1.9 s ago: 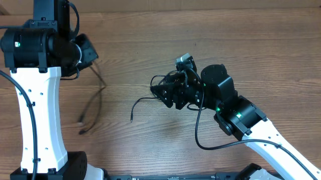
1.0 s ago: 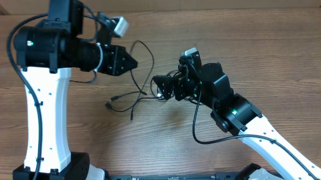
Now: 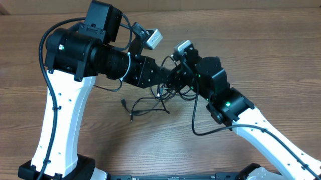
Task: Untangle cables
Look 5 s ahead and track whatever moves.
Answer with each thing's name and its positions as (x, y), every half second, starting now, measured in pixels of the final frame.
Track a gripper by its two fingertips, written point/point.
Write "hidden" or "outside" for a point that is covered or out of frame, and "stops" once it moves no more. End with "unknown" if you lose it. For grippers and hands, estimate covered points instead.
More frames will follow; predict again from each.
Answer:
thin black USB cable: (153, 91) (154, 90) (155, 90) (155, 89) (153, 85) (155, 86) (153, 95) (152, 100) (151, 102) (149, 101) (145, 98)
robot's left gripper: (165, 78)/(165, 78) (164, 78)/(164, 78) (165, 78)/(166, 78) (167, 80)/(167, 80) (150, 76)/(162, 78) (138, 68)/(165, 72) (139, 60)/(166, 67) (136, 58)/(164, 62) (139, 63)/(163, 65) (150, 68)/(162, 69) (154, 71)/(156, 71)
robot's right gripper: (159, 65)/(178, 52) (169, 55)/(182, 47) (165, 59)/(175, 50) (169, 51)/(170, 50) (170, 43)/(170, 43) (173, 48)/(173, 48) (171, 58)/(171, 58) (164, 69)/(164, 69) (159, 73)/(159, 73) (159, 73)/(159, 73) (161, 71)/(161, 71)

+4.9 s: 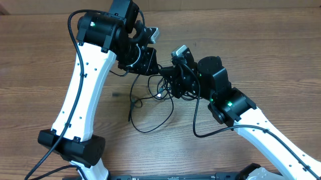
thin black USB cable: (145, 99) (143, 96) (147, 92) (143, 89) (149, 85) (144, 80) stops
robot's left gripper: (153, 70)/(157, 71) (145, 68)/(145, 68) (157, 63)/(157, 63) (160, 62)/(160, 62) (156, 62)/(156, 62) (141, 61)/(164, 62) (125, 57)/(153, 58) (134, 68)/(156, 50) (144, 63)/(159, 42) (151, 57)/(160, 44) (155, 52)/(158, 48)
robot's right gripper: (161, 71)/(161, 71) (156, 76)/(169, 65) (162, 79)/(180, 72) (167, 72)/(183, 66) (173, 65)/(173, 65) (170, 58)/(170, 58) (165, 60)/(165, 60) stops

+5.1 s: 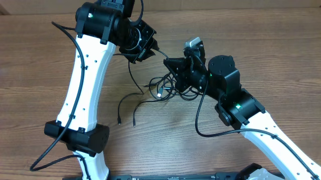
thin black USB cable: (142, 80) (141, 80) (139, 76) (133, 58) (101, 58) (58, 60) (28, 65) (30, 72) (48, 32) (78, 28) (74, 36)
robot's left gripper: (155, 52)/(158, 48) (156, 50)/(156, 50) (150, 42)/(150, 42) (129, 26)/(129, 26) (95, 21)/(95, 21) (16, 12)/(16, 12) (6, 44)/(6, 44) (2, 52)/(2, 52) outside (62, 3)/(63, 3) (43, 16)/(43, 16)
robot's right gripper: (166, 61)/(166, 61) (166, 61)/(166, 61) (157, 72)/(177, 60) (159, 78)/(179, 68) (162, 85)/(182, 77) (162, 86)/(182, 77) (162, 86)/(183, 78) (162, 86)/(182, 78) (162, 86)/(182, 79) (162, 87)/(182, 79) (164, 92)/(185, 85)

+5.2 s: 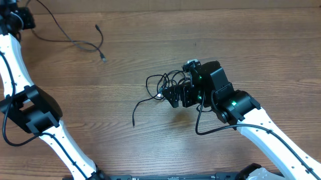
thin black USB cable: (68, 34) (66, 40) (65, 42) (65, 42) (63, 43) (59, 43) (55, 42) stops
robot's left gripper: (23, 13)/(27, 13) (2, 37)/(26, 27) (25, 45)/(46, 36) (31, 58)/(50, 49) (25, 60)/(33, 56) (20, 51)/(20, 51) outside/(13, 37) outside/(16, 25) (79, 35)/(100, 22) (124, 37)/(153, 36) (105, 72)/(141, 76)
robot's right gripper: (164, 93)/(185, 86) (164, 93)/(185, 86) (165, 94)/(186, 87) (165, 94)/(186, 87) (165, 94)/(186, 87) (166, 95)/(186, 88) (166, 95)/(186, 89) (171, 92)/(192, 88) (193, 85)/(214, 90) (218, 89)/(237, 100) (218, 93)/(237, 103)

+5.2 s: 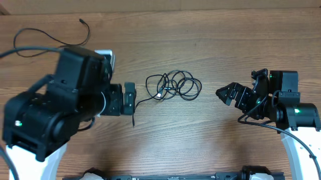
curly black cable with silver plug: (153, 93) (153, 93) (153, 93) (153, 93) (154, 93) (158, 89) (168, 74) (169, 69) (165, 70) (163, 59) (176, 57)
robot's left gripper: (100, 92)/(134, 92) (133, 95)/(159, 96) (148, 89)/(168, 94) (155, 87)/(165, 91) (158, 93)/(160, 94) (165, 79)/(165, 79) (177, 52)/(177, 53) (167, 51)/(167, 51) (164, 45)/(164, 45) (164, 26)/(164, 26) (168, 22)/(168, 22)
robot's right gripper: (218, 93)/(237, 103) (215, 94)/(233, 103) (215, 92)/(233, 101) (215, 92)/(233, 101) (215, 93)/(233, 102) (215, 92)/(233, 102) (215, 90)/(233, 99) (205, 89)/(220, 94) (191, 94)/(205, 98) (181, 97)/(195, 93) (170, 89)/(183, 78)

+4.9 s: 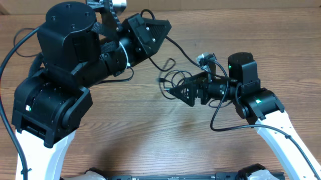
curly black cable with silver plug: (173, 57) (186, 55) (195, 56) (194, 54) (193, 53) (192, 52) (192, 50) (191, 48) (186, 47) (185, 48) (187, 50)
robot's left gripper: (167, 23)/(167, 23) (187, 19)/(187, 18) (198, 21)/(198, 21) (192, 14)/(192, 14) (191, 13)/(191, 13) (190, 12)/(190, 12) (190, 12)/(190, 12) (185, 7)/(185, 7) (182, 9)/(182, 9) (175, 5)/(175, 5) (182, 11)/(182, 11)
robot's right gripper: (171, 91)/(184, 81) (169, 81)/(181, 68) (172, 67)/(184, 56) (175, 65)/(181, 60) (178, 56)/(192, 48) (173, 63)/(186, 51) (177, 52)/(180, 49) (174, 58)/(174, 58) (173, 63)/(188, 49) (164, 73)/(175, 52) (166, 64)/(169, 57)

